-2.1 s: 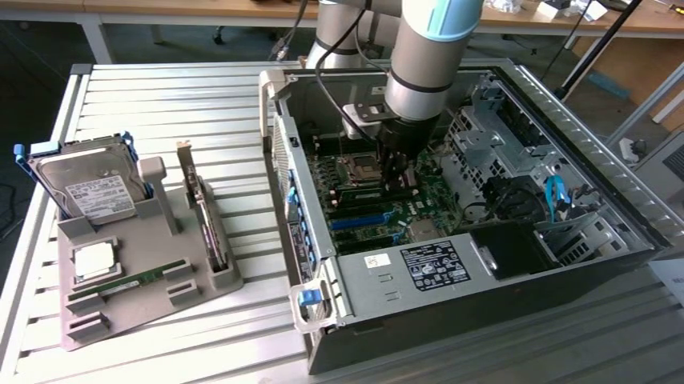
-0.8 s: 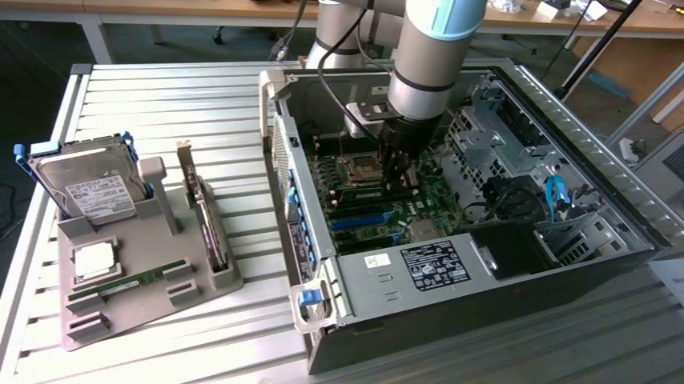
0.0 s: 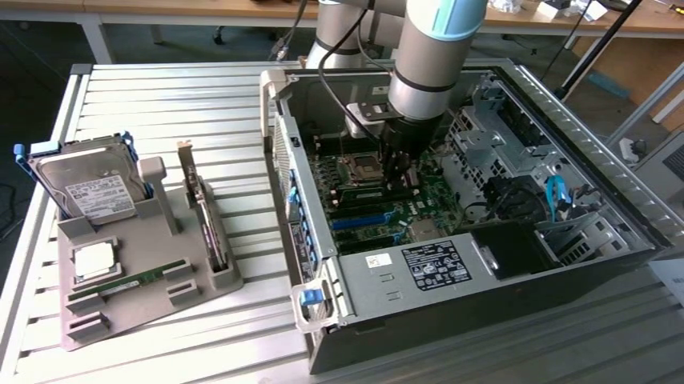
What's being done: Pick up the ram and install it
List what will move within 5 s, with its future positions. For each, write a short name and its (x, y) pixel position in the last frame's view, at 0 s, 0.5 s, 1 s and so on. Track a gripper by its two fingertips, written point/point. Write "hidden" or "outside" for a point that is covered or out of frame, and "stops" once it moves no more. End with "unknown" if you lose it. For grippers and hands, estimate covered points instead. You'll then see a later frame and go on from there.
gripper: (388, 190)/(389, 192) (388, 190)/(389, 192) (388, 191)/(389, 193) (388, 191)/(389, 193) (388, 190)/(390, 194) (386, 187)/(391, 197) (386, 186)/(391, 198) (387, 185)/(392, 197) (388, 181)/(393, 193) (390, 177)/(395, 189) (392, 173)/(397, 185)

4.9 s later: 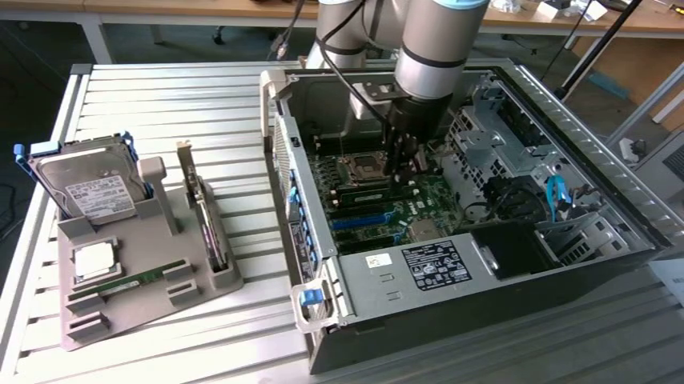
gripper: (391, 174)/(396, 186) (393, 169)/(399, 181) (395, 166)/(400, 177) (395, 165)/(400, 177) (397, 170)/(398, 173) (397, 171)/(397, 171) (397, 171)/(397, 171) (399, 171)/(399, 171) (402, 171)/(402, 172) (407, 171)/(408, 172) (419, 171)/(419, 171)

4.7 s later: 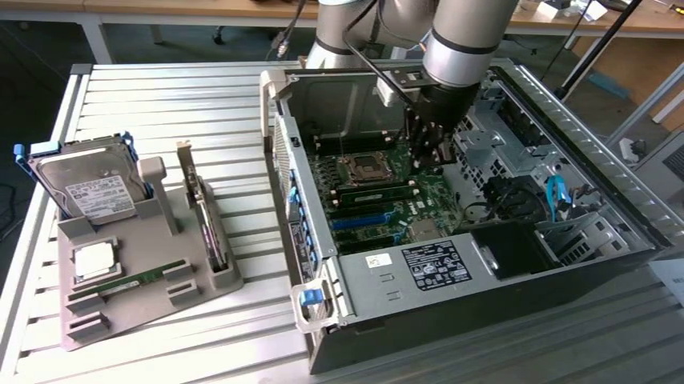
gripper: (412, 171)/(413, 171) (421, 172)/(421, 172) (420, 175)/(420, 175) (419, 178)/(420, 178) (418, 181)/(418, 181) (417, 182)/(418, 182) stops

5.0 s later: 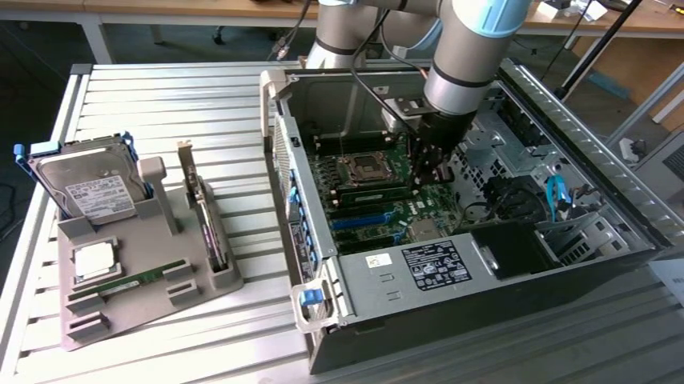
gripper: (415, 187)/(415, 187) (415, 187)/(415, 187) (416, 185)/(416, 186) (418, 182)/(418, 183) (418, 180)/(418, 181) (414, 181)/(415, 181) (403, 182)/(404, 182) (394, 183)/(394, 184) (386, 184)/(386, 185) (379, 185)/(379, 186) (378, 187)/(378, 187)

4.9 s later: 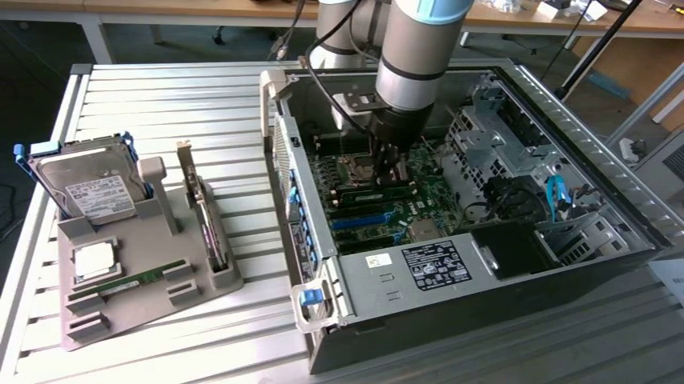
gripper: (378, 186)/(378, 187) (378, 187)/(378, 188) (378, 188)/(378, 188) (377, 189)/(377, 190) (377, 191)/(377, 191) (376, 192)/(376, 192) (376, 192)/(376, 193) (377, 190)/(377, 190) (379, 185)/(379, 185) (382, 178)/(382, 178) (385, 168)/(385, 168)

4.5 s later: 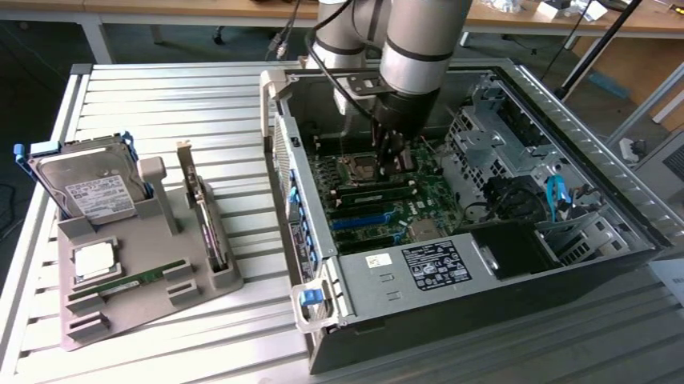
gripper: (382, 178)/(382, 178) (385, 168)/(385, 168) stops

